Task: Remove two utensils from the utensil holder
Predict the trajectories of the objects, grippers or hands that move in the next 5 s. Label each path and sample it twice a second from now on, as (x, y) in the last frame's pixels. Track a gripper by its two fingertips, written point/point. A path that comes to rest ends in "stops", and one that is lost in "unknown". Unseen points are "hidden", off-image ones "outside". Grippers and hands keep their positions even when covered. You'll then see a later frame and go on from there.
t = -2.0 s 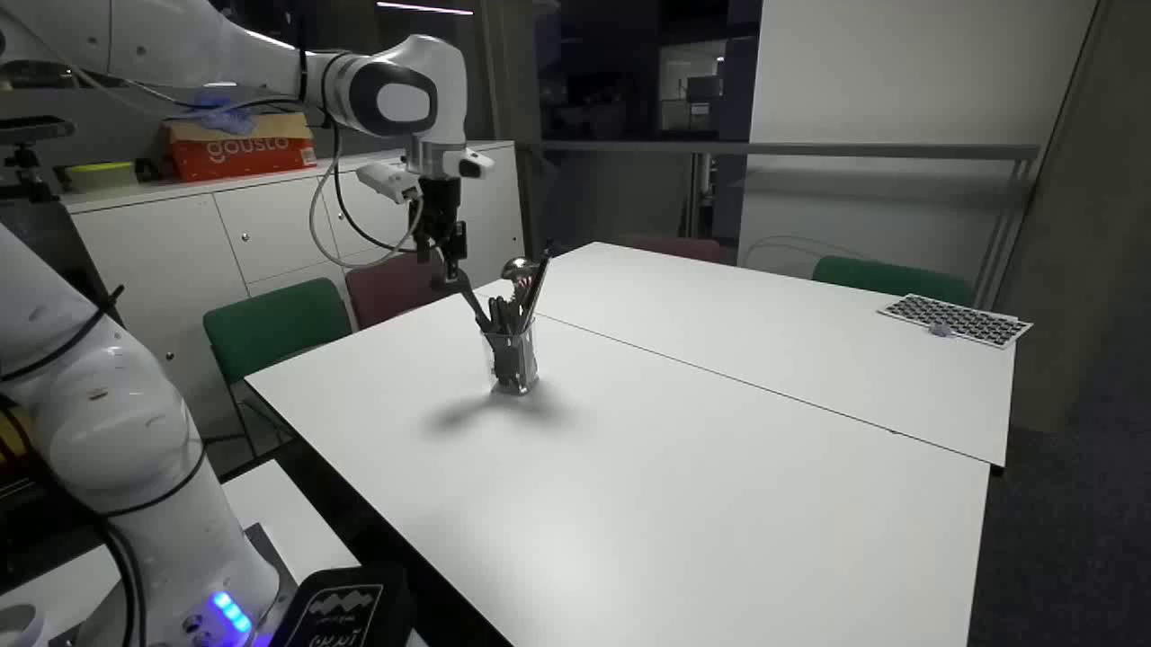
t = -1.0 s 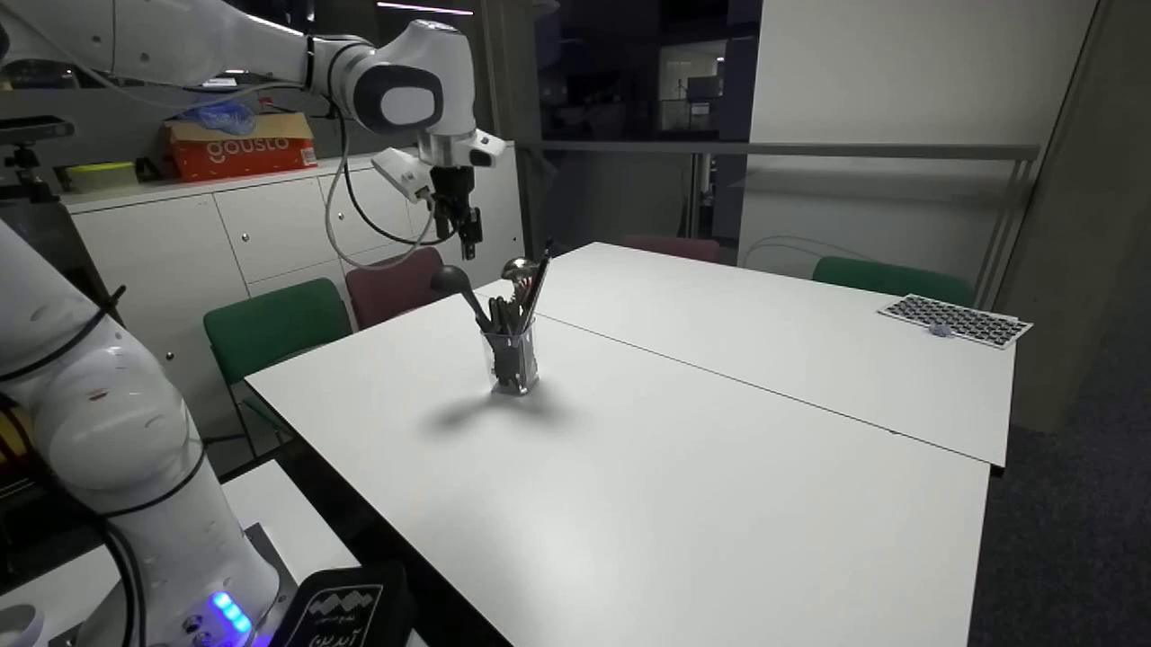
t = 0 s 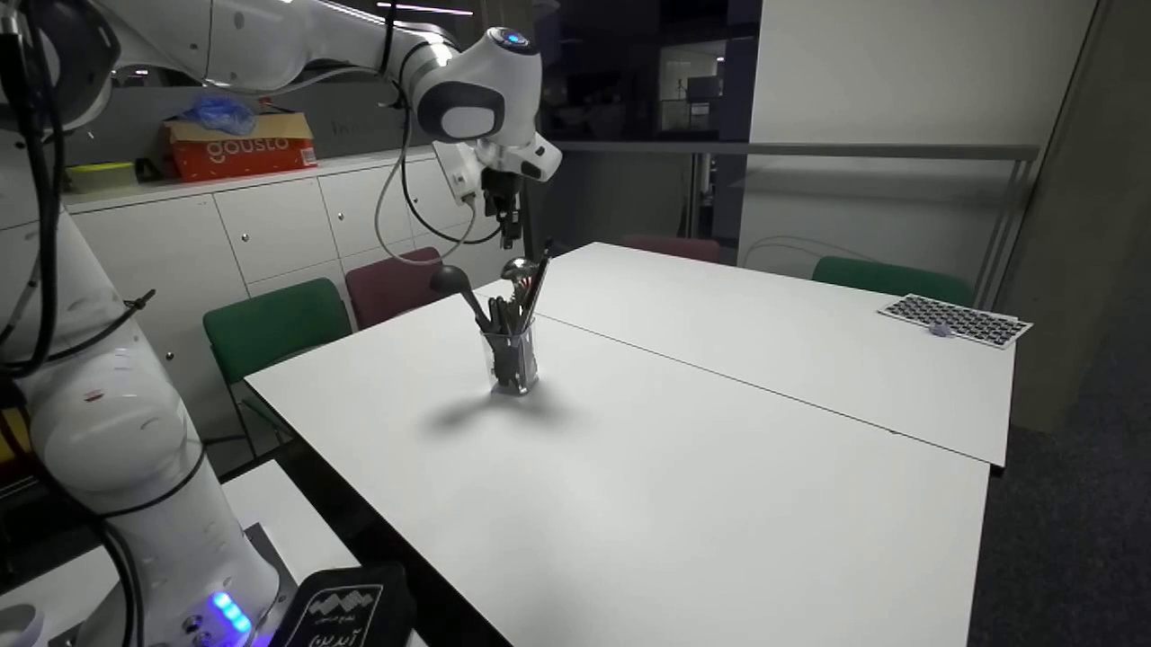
gripper: (507, 249)/(492, 218) (502, 231)/(481, 197) (496, 207)/(474, 169) (516, 234)/(485, 206) (529, 229)/(489, 216) (530, 227)/(489, 216) (542, 236)/(502, 226) (563, 228)/(522, 222) (572, 230)/(532, 225) (572, 243)/(533, 236) (564, 253)/(537, 248)

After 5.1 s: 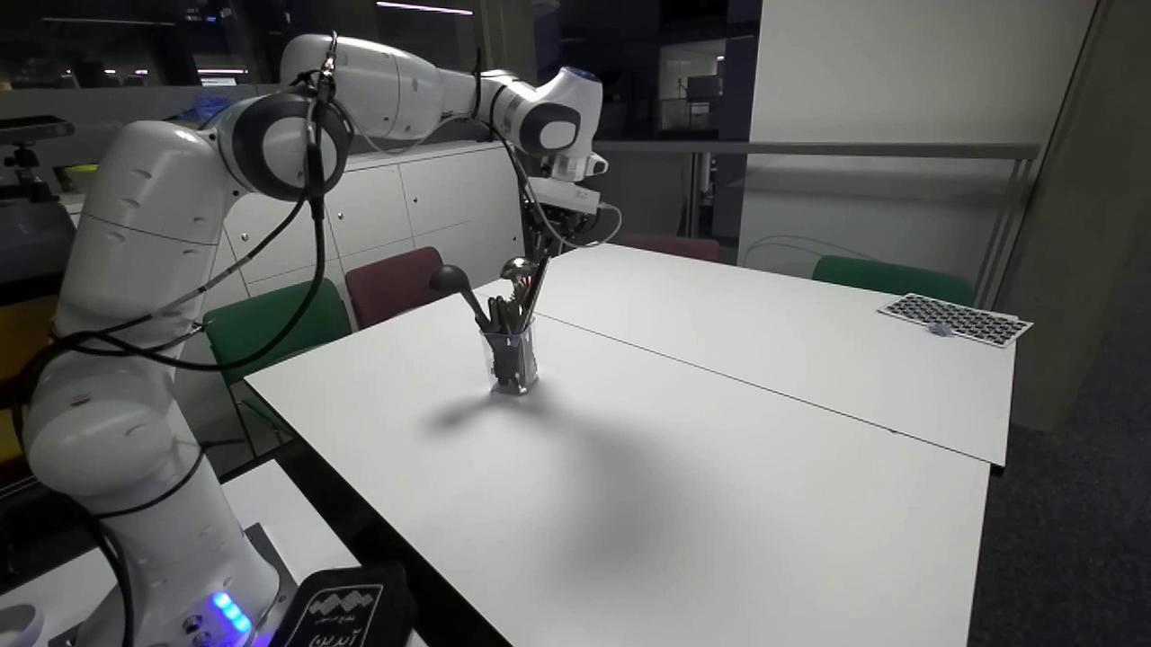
black and steel tongs: (527, 316) (525, 316) (524, 301) (523, 281) (530, 259) (539, 254) (551, 267) (571, 287) (574, 311) (572, 332) (564, 344)
gripper: (560, 253)/(540, 249) (550, 253)/(544, 252) (547, 239)/(541, 238) (539, 212)/(532, 211) (538, 188)/(532, 188) (545, 173)/(539, 174) (558, 198)/(552, 196) (587, 225)/(581, 223) (586, 256)/(583, 253) (584, 284)/(583, 280) (570, 315)/(572, 311)

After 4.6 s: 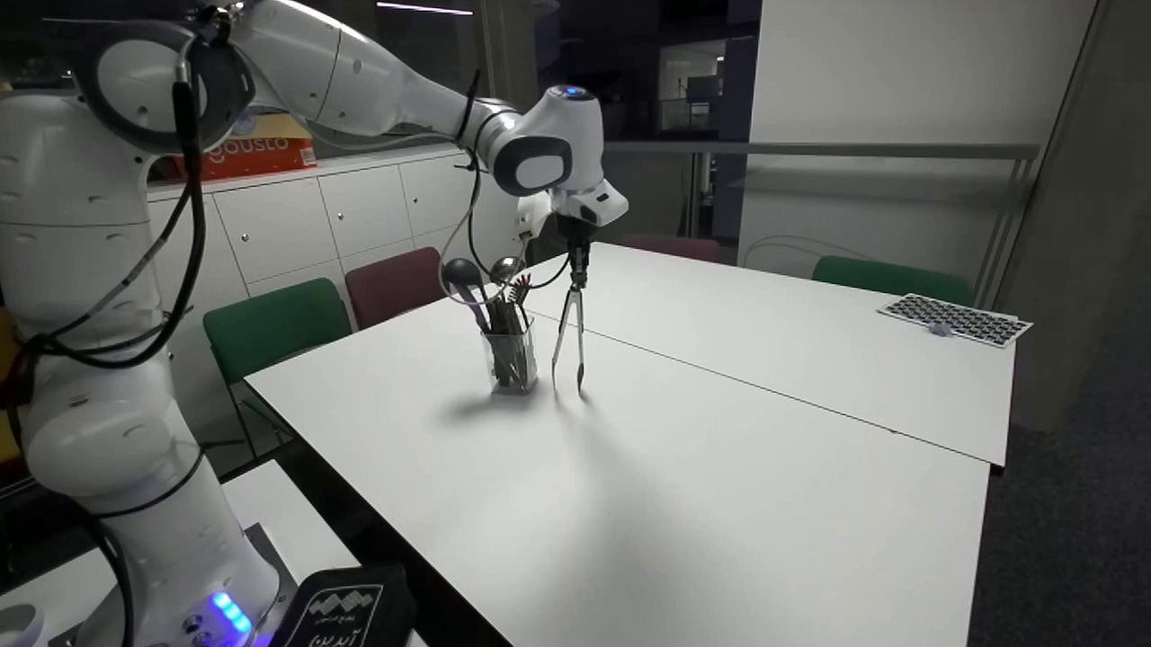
black and steel tongs: (572, 336) (562, 346) (545, 357) (529, 362) (517, 362) (504, 363) (510, 348) (519, 332) (570, 320) (582, 332) (582, 338)
gripper: (582, 290)/(582, 286) (568, 320)/(570, 316) (542, 337)/(544, 333) (530, 337)/(532, 334) (546, 312)/(548, 308) (496, 303)/(499, 301) (427, 276)/(430, 276) (512, 255)/(513, 255) (559, 258)/(559, 257) (576, 281)/(577, 278) (575, 302)/(576, 299)

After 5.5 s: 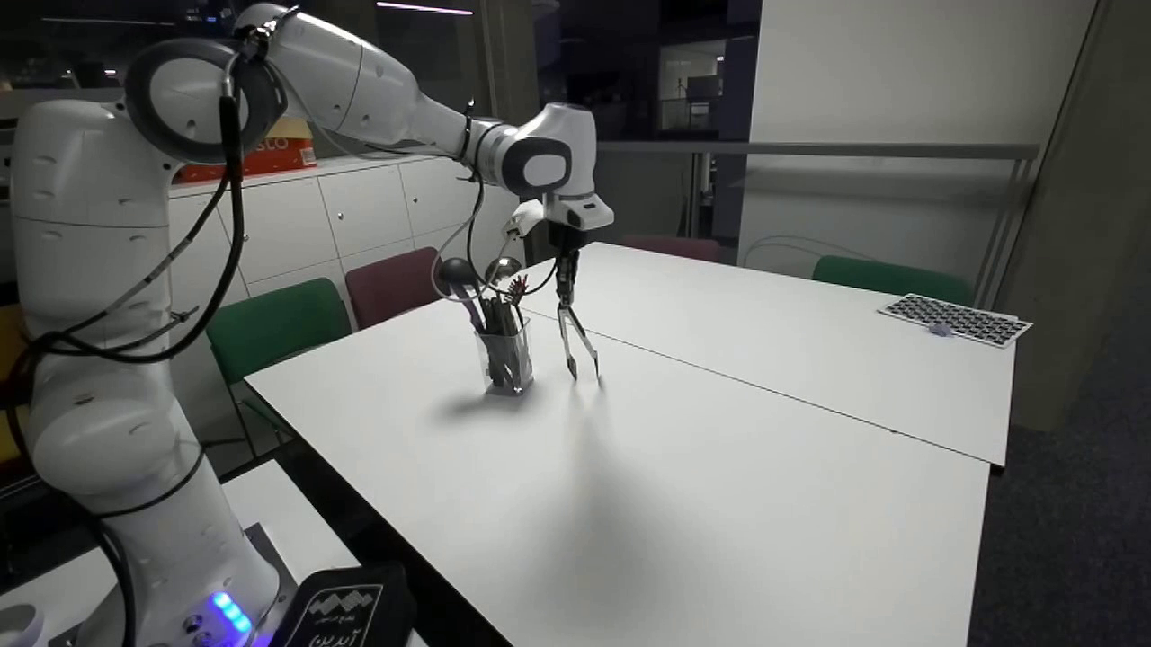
black and steel tongs: (575, 340) (575, 341) (575, 341) (574, 343) (573, 360) (571, 381) (570, 399) stops
gripper: (568, 307)/(569, 304) (568, 309)/(569, 305) (568, 309)/(569, 305) (567, 311)/(568, 308) (566, 344)/(567, 341) (556, 376)/(562, 368) (548, 388)/(561, 372) (557, 355)/(566, 330) (537, 327)/(547, 296) (508, 312)/(519, 279) (508, 311)/(519, 279)

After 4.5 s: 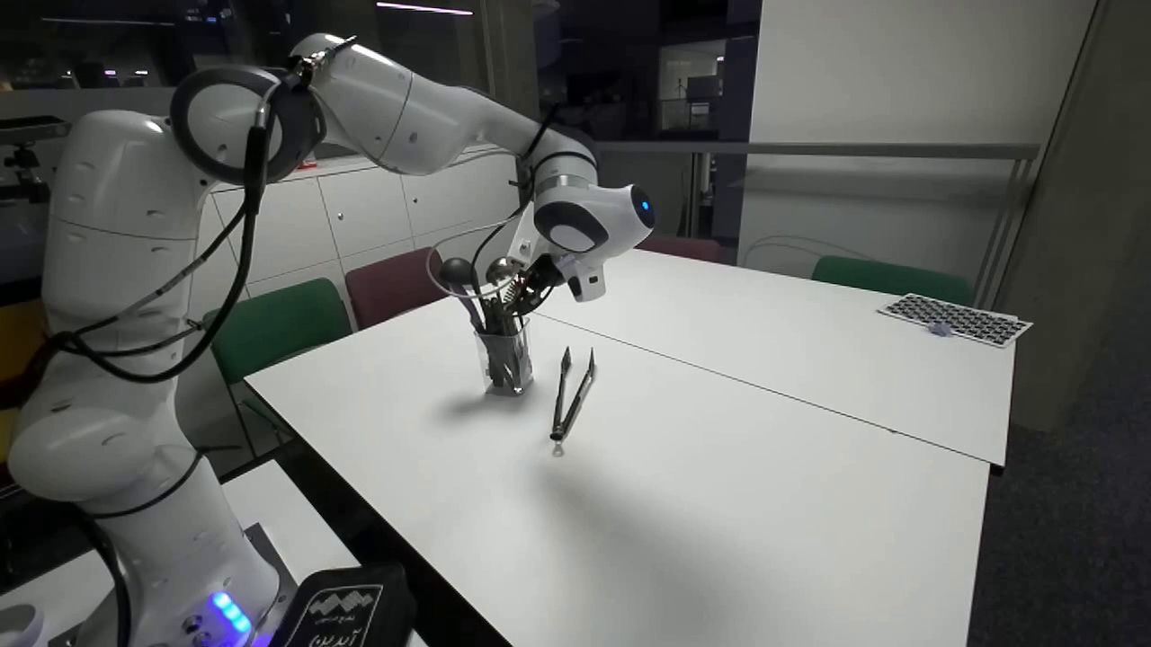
gripper: (508, 312)/(519, 279) (508, 312)/(519, 279) (542, 310)/(549, 277) (555, 280)/(558, 246) (548, 277)/(543, 243) (530, 273)/(520, 239) (529, 274)/(520, 240) (532, 276)/(520, 242) (533, 271)/(516, 239) (514, 278)/(497, 246) (506, 292)/(493, 258)

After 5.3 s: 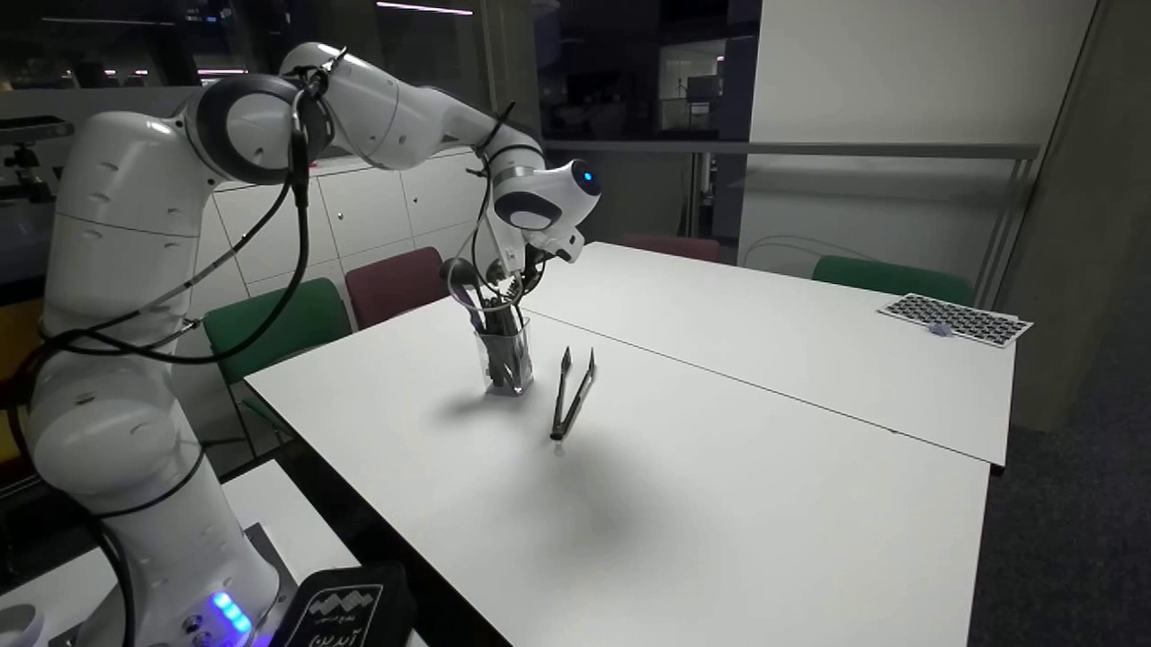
clear utensil holder: (505, 359) (505, 359) (505, 359) (505, 359) (505, 359) (505, 359) (505, 359) (505, 359) (510, 358) (520, 367) (527, 381)
black spoon with purple handle: (477, 313) (477, 313) (477, 313) (477, 313) (477, 313) (477, 313) (477, 313) (477, 313) (480, 314) (488, 323) (495, 336)
red pronged utensil: (511, 323) (511, 323) (511, 323) (511, 323) (511, 323) (511, 323) (511, 323) (511, 323) (514, 322) (524, 328) (534, 340)
gripper: (513, 289)/(501, 255) (524, 278)/(513, 248) (520, 267)/(516, 256) (523, 272)/(514, 250) (518, 275)/(502, 243) (508, 275)/(492, 242) (506, 281)/(489, 249) (505, 270)/(486, 238) (500, 259)/(490, 244) (497, 254)/(495, 250) (501, 241)/(500, 239)

